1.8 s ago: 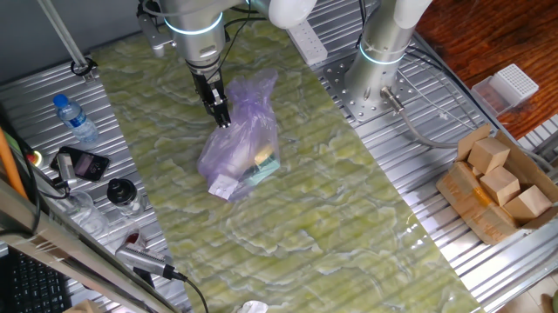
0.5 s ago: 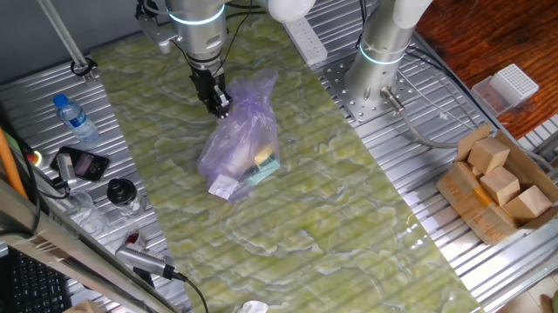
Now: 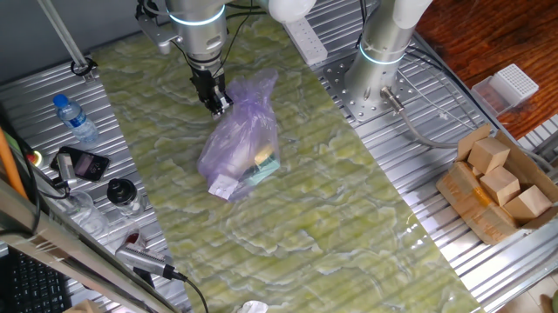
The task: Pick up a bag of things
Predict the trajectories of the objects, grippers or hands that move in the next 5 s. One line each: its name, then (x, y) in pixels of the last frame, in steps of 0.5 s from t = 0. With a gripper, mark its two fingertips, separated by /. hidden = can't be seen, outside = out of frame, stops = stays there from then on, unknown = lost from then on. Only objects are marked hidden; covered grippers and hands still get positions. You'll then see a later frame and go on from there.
gripper: (216, 116)/(215, 116) (216, 116)/(216, 116) (216, 116)/(216, 116) (216, 116)/(216, 116) (216, 116)/(216, 116) (216, 115)/(216, 115) (219, 111)/(217, 109) (226, 116)/(215, 104) (237, 117)/(210, 99) (248, 114)/(215, 102) (265, 112)/(230, 104)

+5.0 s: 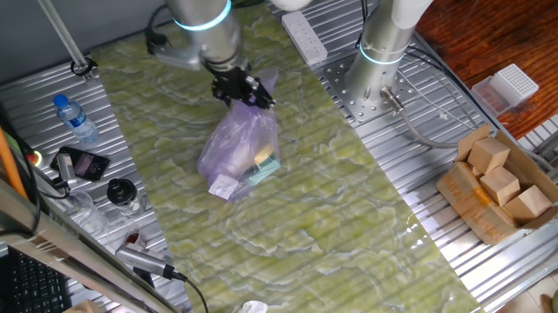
purple plastic bag of items: (242, 141) (242, 141) (242, 141) (242, 141) (242, 142) (242, 141) (242, 140) (241, 138) (241, 135) (240, 132) (240, 130)
gripper: (265, 112)/(230, 104) (269, 114)/(231, 108) (267, 118)/(233, 111) (264, 117)/(238, 111) (252, 115)/(249, 114) (251, 111)/(251, 111) (252, 106)/(252, 106) (253, 102)/(253, 102) (255, 99)/(255, 99) (257, 96)/(257, 96) (259, 93)/(259, 93)

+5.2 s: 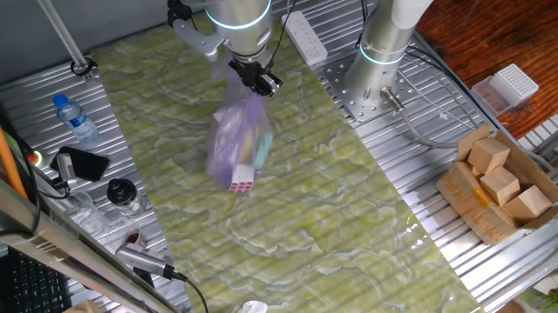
gripper: (260, 91)/(260, 91) (262, 89)/(262, 89) (261, 89)/(261, 89) (258, 92)/(258, 92) (256, 94)/(256, 94) (257, 96)/(253, 93) (257, 98)/(243, 90) (252, 101)/(234, 92) (253, 100)/(233, 90) (255, 93)/(235, 84) (255, 93)/(235, 84)

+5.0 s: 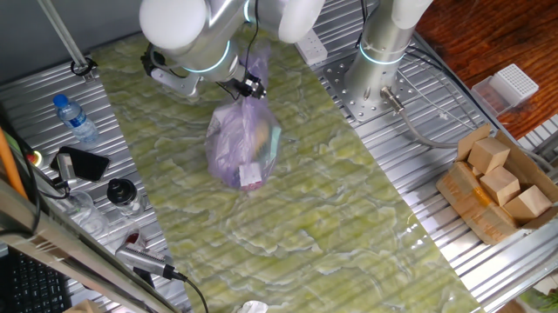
purple plastic bag of items: (245, 131) (245, 131) (244, 130) (243, 129) (242, 126) (237, 117) (232, 104) (236, 96) (247, 94) (255, 92) (253, 89)
gripper: (255, 93)/(235, 84) (254, 94)/(235, 85) (248, 92)/(241, 88) (245, 89)/(245, 89) (248, 80)/(248, 80) (250, 73)/(250, 73) (254, 64)/(254, 64) (250, 56)/(250, 56) (255, 52)/(255, 52) stops

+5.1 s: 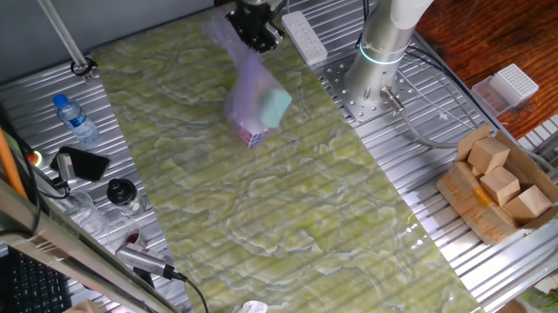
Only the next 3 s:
purple plastic bag of items: (252, 89) (250, 88) (250, 80) (254, 73) (262, 68) (268, 63) (272, 63)
gripper: (255, 53)/(255, 53) (251, 49)/(251, 49) (250, 39)/(250, 39) (255, 25)/(255, 25) (265, 13)/(265, 13) (268, 9)/(268, 9) (274, 5)/(274, 5)

